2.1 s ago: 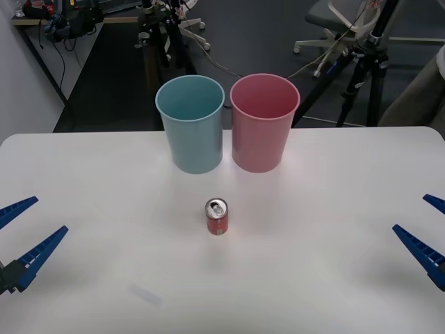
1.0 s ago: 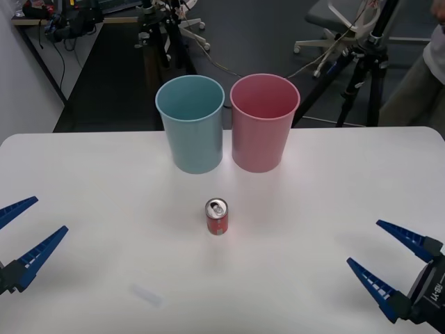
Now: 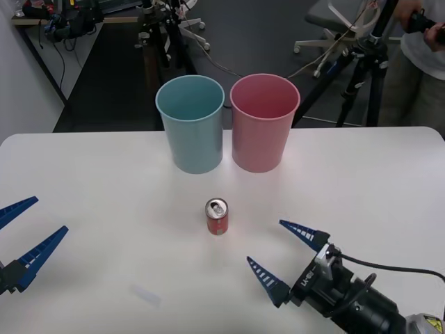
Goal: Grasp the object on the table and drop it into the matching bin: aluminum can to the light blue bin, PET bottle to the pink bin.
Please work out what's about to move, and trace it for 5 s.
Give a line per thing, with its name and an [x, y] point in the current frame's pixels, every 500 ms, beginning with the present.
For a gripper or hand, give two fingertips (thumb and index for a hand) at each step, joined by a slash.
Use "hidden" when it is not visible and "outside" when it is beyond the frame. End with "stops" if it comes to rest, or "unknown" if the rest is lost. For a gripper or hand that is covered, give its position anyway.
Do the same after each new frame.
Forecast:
red aluminum can: [217, 216] [217, 216] [217, 216] [217, 216] [217, 216] [217, 216] [217, 216] [217, 216] [217, 217] [219, 200] [220, 184]
hand on the left: [416, 13]/[406, 28] [408, 12]/[397, 27] [403, 9]/[390, 24] [397, 6]/[383, 17] [393, 5]/[379, 15] [391, 5]/[377, 15] [391, 5]/[377, 15] [391, 5]/[377, 15] [393, 5]/[379, 15] outside outside
hand on the right: [442, 24]/[436, 46] [433, 23]/[426, 44] [429, 21]/[421, 42] [426, 17]/[416, 38] [423, 15]/[413, 36] [421, 14]/[410, 35] [420, 14]/[410, 35] [421, 14]/[410, 35] [422, 13]/[412, 34] [427, 8]/[419, 27] [432, 3]/[426, 20]
robot's right gripper: [249, 257]/[279, 224] [223, 252]/[252, 220] [216, 243]/[246, 214] [209, 232]/[240, 206] [204, 227]/[237, 202] [193, 225]/[225, 201] [192, 226]/[223, 201] [195, 223]/[222, 203] [209, 213]/[212, 211] [212, 201]/[214, 200] [211, 180]/[213, 178]

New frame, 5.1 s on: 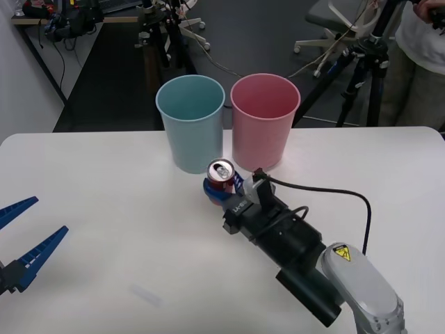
red aluminum can: [220, 182] [216, 161] [208, 120] [198, 74] [193, 60] [188, 55] [188, 56] hidden hidden hidden hidden
robot's right gripper: [211, 177]/[213, 175] [206, 156]/[208, 154] [196, 115]/[199, 114] [187, 67]/[190, 66] [184, 41]/[187, 40] [182, 51]/[184, 50] [181, 53]/[185, 51] [165, 58]/[202, 46] [162, 59]/[203, 46] [178, 72]/[218, 55] [216, 104]/[253, 80]

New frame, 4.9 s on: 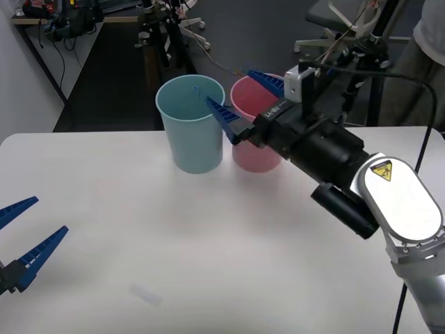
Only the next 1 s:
robot's right gripper: [209, 98]/[247, 75] [280, 154]/[309, 121] [359, 198]/[384, 165]

